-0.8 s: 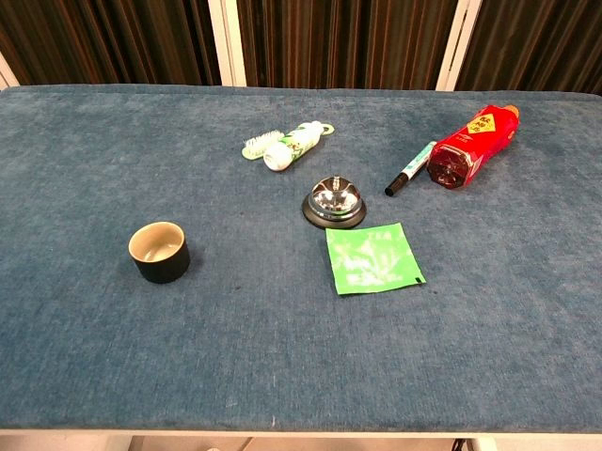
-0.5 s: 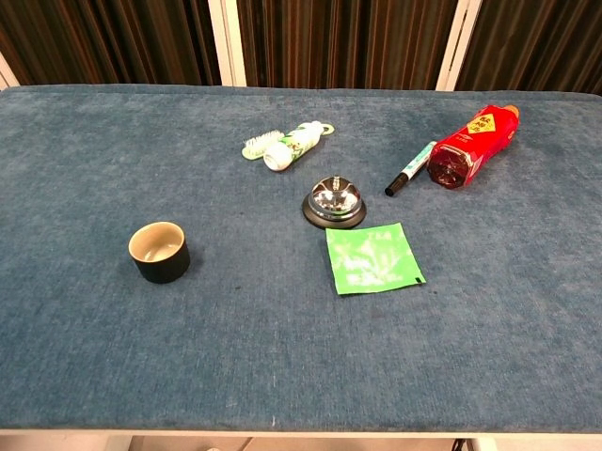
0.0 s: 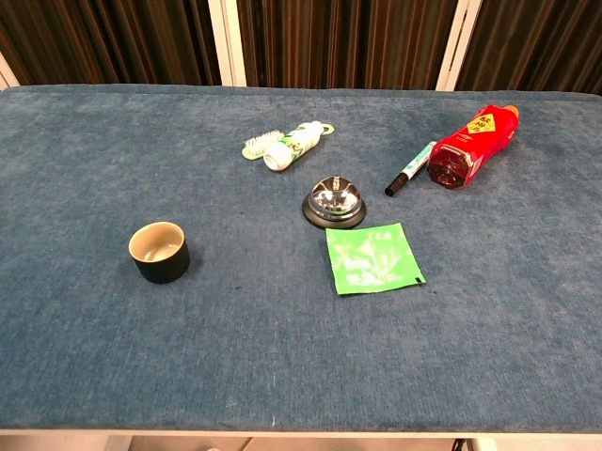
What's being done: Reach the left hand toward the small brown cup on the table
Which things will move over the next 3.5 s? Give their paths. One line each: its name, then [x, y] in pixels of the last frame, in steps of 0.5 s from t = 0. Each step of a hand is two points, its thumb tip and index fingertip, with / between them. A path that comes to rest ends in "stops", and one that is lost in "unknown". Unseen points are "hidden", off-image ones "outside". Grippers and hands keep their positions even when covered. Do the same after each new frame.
small brown cup: [160, 252] [160, 252] [160, 252] [160, 252] [160, 252] [158, 254] [148, 240] [136, 211]
left robot hand: outside outside [57, 264]/[84, 162] [111, 284]/[141, 179] [146, 289]/[174, 192] [157, 284]/[184, 212] [150, 264]/[175, 214] [138, 238]/[165, 188]

